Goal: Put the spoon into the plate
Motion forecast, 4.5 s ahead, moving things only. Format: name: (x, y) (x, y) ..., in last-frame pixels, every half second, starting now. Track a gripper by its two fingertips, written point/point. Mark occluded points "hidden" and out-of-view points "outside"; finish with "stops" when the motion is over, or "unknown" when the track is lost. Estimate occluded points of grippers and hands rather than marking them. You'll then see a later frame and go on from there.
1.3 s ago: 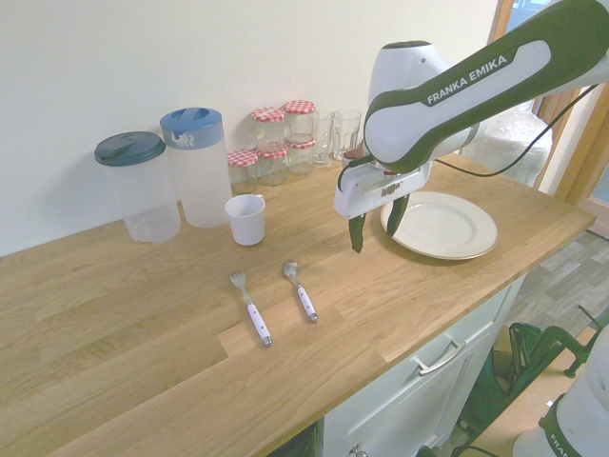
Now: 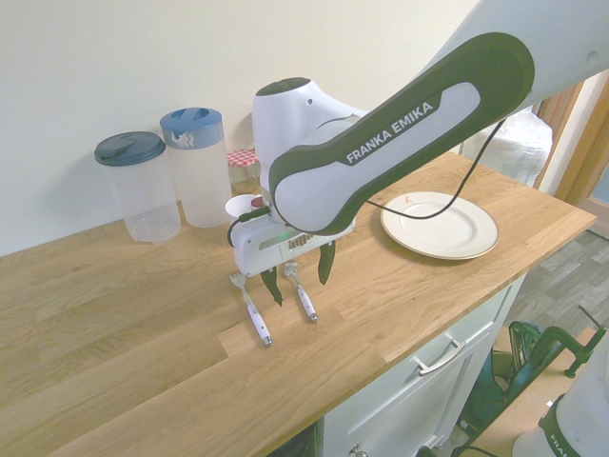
white-handled spoon: (301, 291) (301, 291) (299, 292) (293, 293) (313, 265) (370, 199) (411, 206) (435, 213) (430, 215) (431, 216)
gripper: (323, 277)/(283, 297) (325, 289)/(286, 307) (318, 296)/(291, 307) (309, 302)/(300, 306) (302, 275)/(300, 276) (390, 207)/(388, 208) (449, 218)/(448, 219) (451, 224)/(449, 224) (444, 226)/(443, 227) (442, 219)/(438, 220)

